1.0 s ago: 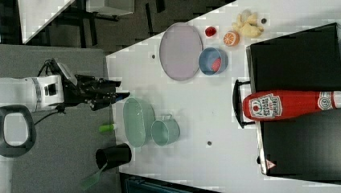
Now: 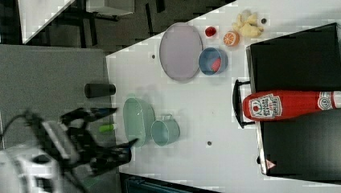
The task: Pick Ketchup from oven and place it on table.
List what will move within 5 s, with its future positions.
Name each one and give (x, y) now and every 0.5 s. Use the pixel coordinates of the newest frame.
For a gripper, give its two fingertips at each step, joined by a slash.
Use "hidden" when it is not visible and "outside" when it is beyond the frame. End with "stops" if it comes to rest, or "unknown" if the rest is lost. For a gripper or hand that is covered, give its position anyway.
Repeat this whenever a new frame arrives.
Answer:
red ketchup bottle: (292, 105) (292, 105) (292, 105) (294, 104) (294, 104) (291, 104) (226, 85) (178, 74) (175, 81) (173, 88) (189, 94)
black two-finger gripper: (118, 109)/(139, 139) (188, 99)/(205, 134) (245, 91)/(258, 129) (266, 91)/(273, 125) (267, 92)/(273, 124) (261, 92)/(266, 124) (203, 80)/(217, 109) (162, 75)/(181, 100) (161, 85)/(178, 105) (161, 94)/(176, 109) (170, 94)/(184, 109)

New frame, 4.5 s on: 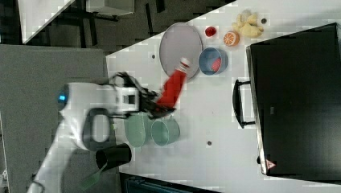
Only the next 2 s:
red ketchup bottle: (173, 88) (188, 94) (204, 100) (213, 103) (213, 103)
black two-finger gripper: (161, 94)/(176, 109) (170, 94)/(184, 109) (179, 94)/(192, 110) (158, 86)/(171, 101) (127, 75)/(142, 90)

